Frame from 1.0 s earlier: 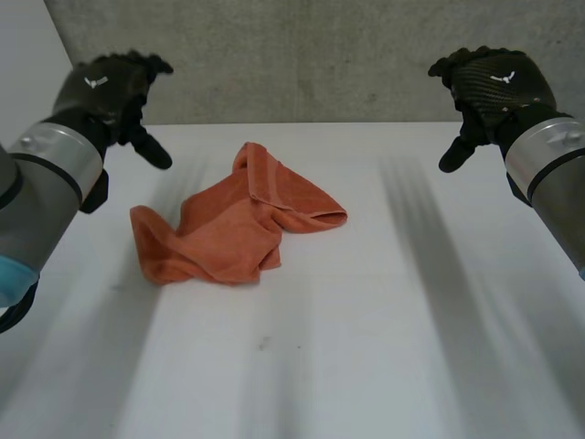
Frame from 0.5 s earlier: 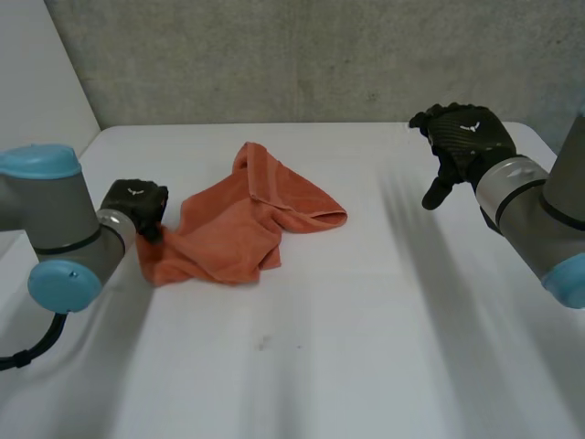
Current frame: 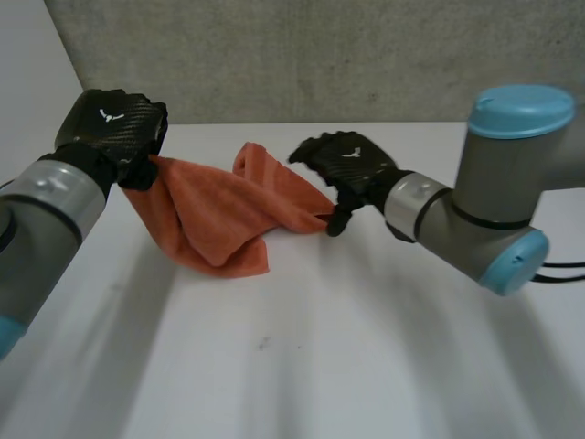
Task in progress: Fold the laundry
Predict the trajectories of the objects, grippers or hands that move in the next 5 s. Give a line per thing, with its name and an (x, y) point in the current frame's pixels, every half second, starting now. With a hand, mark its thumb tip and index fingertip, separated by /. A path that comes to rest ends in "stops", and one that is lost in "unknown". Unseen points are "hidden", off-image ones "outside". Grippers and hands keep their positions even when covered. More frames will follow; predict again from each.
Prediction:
orange towel: (229, 209) (229, 184) (238, 194) (258, 245) (268, 256) (273, 252) (305, 257) (293, 134) (287, 108) (300, 181) (314, 253)
left hand: (144, 182)/(154, 159) (128, 161)/(138, 132) (125, 166)/(136, 134) (137, 209)/(151, 180) (138, 251)/(152, 220) (140, 250)/(154, 220) (152, 239)/(165, 216) (124, 125)/(131, 97) (118, 113)/(126, 81) (132, 176)/(142, 149) (145, 240)/(157, 217)
right hand: (333, 231)/(292, 159) (369, 141)/(344, 95) (377, 146)/(359, 110) (352, 263)/(322, 218) (355, 253)/(310, 225) (359, 251)/(337, 236) (433, 248)/(407, 228) (476, 126)/(461, 99) (470, 101)/(458, 69) (457, 158)/(440, 130) (443, 214)/(422, 191)

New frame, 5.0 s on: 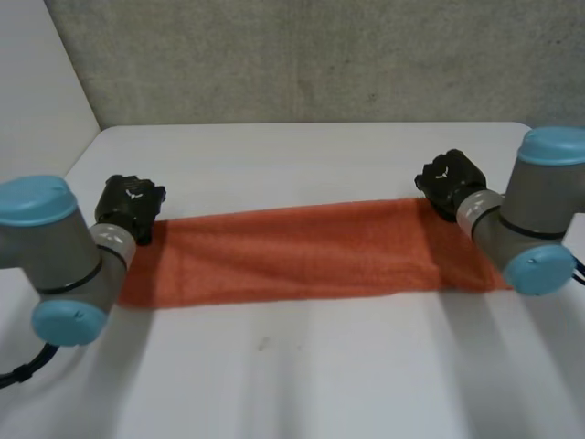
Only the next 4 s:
orange towel: (314, 253) (321, 250) (330, 250) (355, 251) (442, 262) (340, 262) (342, 262) (317, 259) (304, 269)
left hand: (145, 240)/(157, 217) (168, 230)/(184, 162) (173, 265)/(193, 189) (172, 268)/(192, 192) (169, 265)/(189, 187) (171, 265)/(192, 186) (293, 261)/(325, 179) (226, 284)/(248, 202) (248, 252)/(263, 165)
right hand: (443, 214)/(422, 191) (452, 209)/(435, 146) (515, 273)/(495, 228) (554, 258)/(543, 232) outside (296, 310)/(248, 269) (446, 306)/(419, 233) (352, 278)/(320, 236) (337, 252)/(312, 179)

